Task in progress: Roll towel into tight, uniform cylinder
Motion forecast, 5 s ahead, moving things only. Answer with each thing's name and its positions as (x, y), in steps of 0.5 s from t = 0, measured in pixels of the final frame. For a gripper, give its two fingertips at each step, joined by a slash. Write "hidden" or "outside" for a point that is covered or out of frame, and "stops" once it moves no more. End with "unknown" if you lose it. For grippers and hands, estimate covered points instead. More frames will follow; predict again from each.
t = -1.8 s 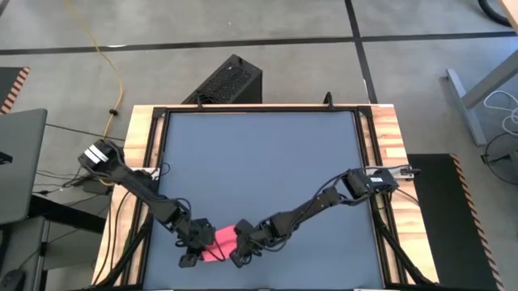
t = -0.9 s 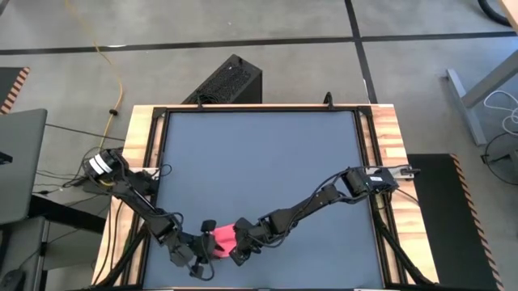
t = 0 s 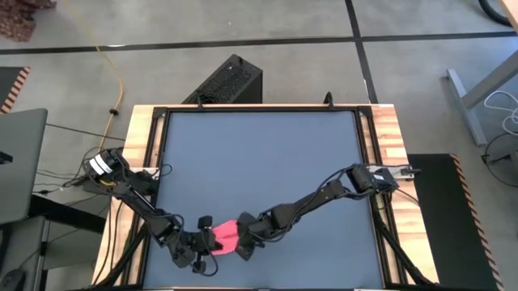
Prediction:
pink towel: (222, 238) (222, 239) (222, 239) (222, 239) (222, 239) (222, 239) (222, 239) (222, 239) (220, 238) (216, 237) (211, 239)
robot's left gripper: (222, 248)/(222, 248) (218, 248)/(218, 248) (219, 248)/(219, 248) (218, 248)/(218, 248) (218, 248)/(218, 248) (218, 249)/(218, 249) (217, 249)/(217, 249) (217, 250)/(217, 250) (217, 250)/(217, 250) (212, 243)/(212, 243) (208, 245)/(208, 245)
robot's right gripper: (239, 247)/(245, 238) (247, 255)/(249, 242) (240, 260)/(235, 248) (237, 255)/(232, 244) (238, 248)/(234, 237) (236, 245)/(234, 234) (234, 256)/(231, 242) (235, 256)/(230, 243) (235, 249)/(233, 237) (233, 244)/(233, 243) (230, 242)/(231, 241)

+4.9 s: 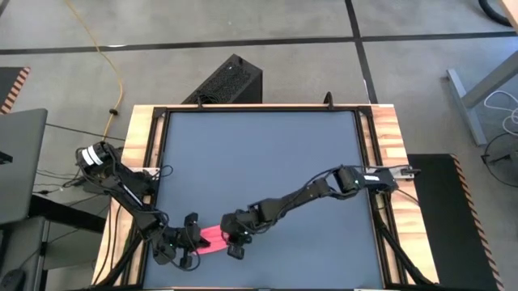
pink towel: (211, 239) (209, 237) (209, 236) (210, 235) (209, 234) (209, 234) (208, 234) (206, 233) (204, 231) (205, 228) (206, 227)
robot's left gripper: (208, 247)/(208, 247) (207, 240)/(207, 240) (206, 238)/(206, 238) (210, 242)/(209, 249) (210, 241)/(208, 251) (205, 237)/(203, 247) (202, 234)/(201, 243) (198, 244)/(198, 244) (192, 234)/(192, 234) (193, 231)/(193, 232) (190, 233)/(189, 237)
robot's right gripper: (231, 243)/(231, 242) (230, 238)/(230, 237) (229, 235)/(230, 234) (227, 233)/(228, 232) (227, 234)/(227, 233) (227, 234)/(227, 233) (227, 234)/(227, 233) (226, 234)/(227, 233) (221, 228)/(222, 227) (222, 218)/(223, 217) (224, 214)/(226, 214)

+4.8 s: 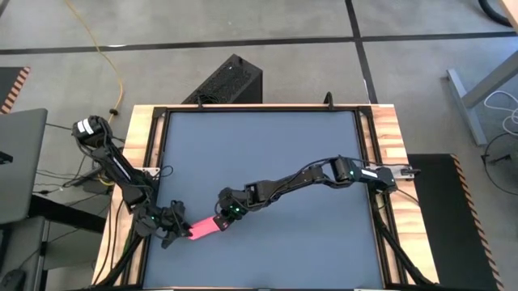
pink towel: (206, 227) (206, 226) (206, 224) (207, 223) (208, 222) (209, 220) stops
robot's left gripper: (192, 232)/(192, 235) (194, 228)/(192, 232) (206, 212)/(207, 216) (212, 232)/(211, 237) (211, 224)/(210, 229) (208, 226)/(207, 230) (210, 229)/(208, 234) (209, 216)/(209, 221) stops
robot's right gripper: (223, 215)/(224, 214) (225, 214)/(227, 213) (225, 215)/(226, 214) (224, 215)/(225, 214) (223, 216)/(225, 214) (223, 217)/(227, 213) (223, 221)/(229, 215) (223, 222)/(230, 215) (227, 217)/(234, 211) (218, 230)/(221, 222) (219, 216)/(219, 216)

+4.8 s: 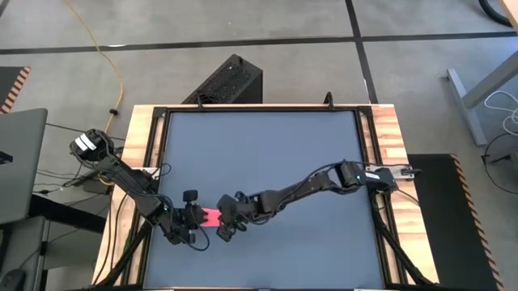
pink towel: (211, 217) (211, 217) (211, 217) (210, 217) (211, 218) (212, 210) (210, 188) (207, 179) stops
robot's left gripper: (208, 215)/(208, 219) (208, 215)/(208, 220) (208, 215)/(207, 219) (211, 210)/(210, 217) (218, 209)/(215, 220) (215, 209)/(218, 219) (202, 178)/(211, 178) (200, 165)/(209, 163) (216, 149)/(222, 158) (200, 147)/(201, 159) (203, 158)/(204, 168)
robot's right gripper: (218, 219)/(219, 217) (222, 212)/(222, 211) (229, 209)/(230, 209) (241, 203)/(241, 203) (261, 202)/(261, 202) (271, 196)/(271, 196) (281, 190)/(282, 189) (283, 190)/(284, 189) (272, 190)/(273, 189) (295, 169)/(295, 169) (313, 167)/(313, 167)

